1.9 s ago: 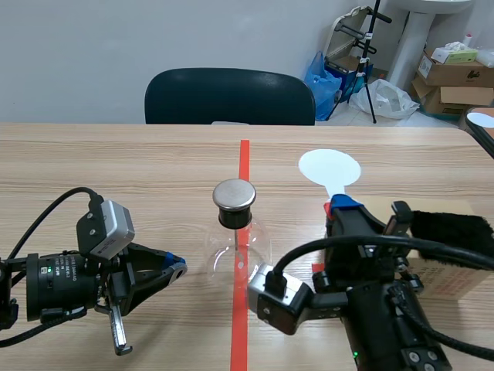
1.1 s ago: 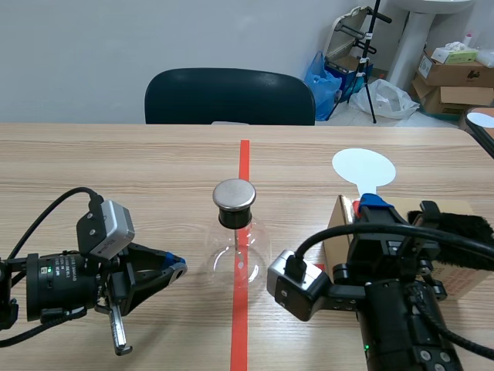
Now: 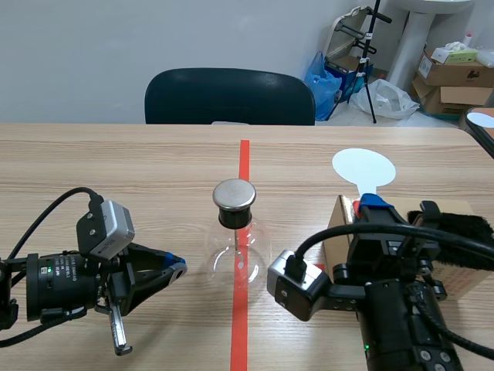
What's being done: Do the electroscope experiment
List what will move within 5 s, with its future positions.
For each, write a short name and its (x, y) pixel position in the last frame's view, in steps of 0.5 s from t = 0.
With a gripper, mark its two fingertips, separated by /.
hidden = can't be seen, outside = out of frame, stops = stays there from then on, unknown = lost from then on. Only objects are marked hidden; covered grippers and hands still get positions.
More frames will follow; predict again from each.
white round paddle with red-taped handle: (365, 178) (365, 178) (365, 178) (364, 178) (362, 178) (362, 175) (370, 169) (396, 190) (393, 229) (388, 242) (382, 245)
robot's left gripper: (186, 268)/(186, 268) (186, 268)/(186, 268) (186, 268)/(186, 268) (186, 268)/(186, 268) (186, 268)/(186, 268) (186, 268)/(186, 268) (186, 268)/(186, 268) (189, 258)/(189, 258) (150, 281)/(150, 281) (118, 266)/(126, 308) (106, 224)/(134, 336)
robot's right gripper: (365, 209)/(366, 208) (365, 209)/(366, 208) (365, 209)/(366, 208) (362, 209)/(363, 208) (362, 209)/(363, 208) (361, 209)/(361, 208) (381, 206)/(381, 205) (404, 234)/(405, 233) (407, 262)/(408, 261) (395, 271)/(395, 270) (389, 281)/(389, 280)

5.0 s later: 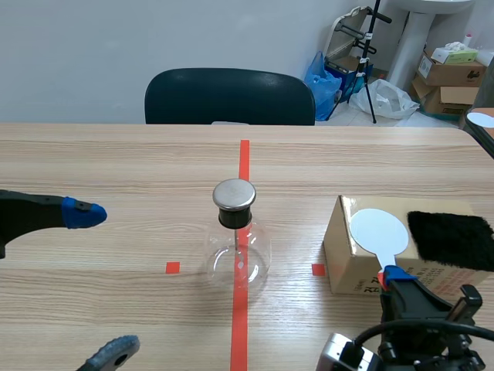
robot's right gripper: (389, 281)/(390, 280) (392, 282)/(392, 281) (381, 302)/(405, 259) (379, 307)/(412, 252) stops

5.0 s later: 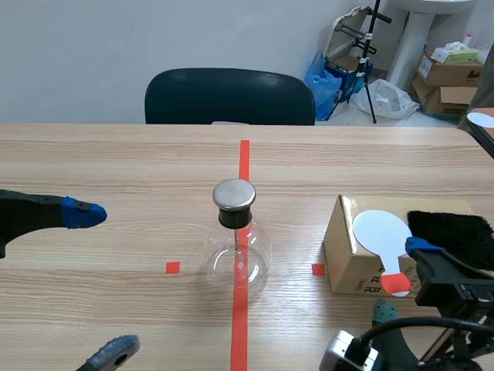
robot's left gripper: (106, 224)/(134, 336) (106, 224)/(134, 336) (107, 225)/(134, 337) (107, 225)/(134, 337) (103, 170)/(167, 244) (73, 126)/(160, 178) (73, 128)/(160, 180) (73, 128)/(160, 182) stops
robot's right gripper: (380, 307)/(412, 252) (380, 307)/(412, 252) (401, 358)/(458, 296) (387, 287)/(487, 208) (338, 185)/(433, 115) (324, 169)/(413, 102) (328, 188)/(412, 123) (346, 183)/(431, 119) (354, 184)/(439, 120) stops

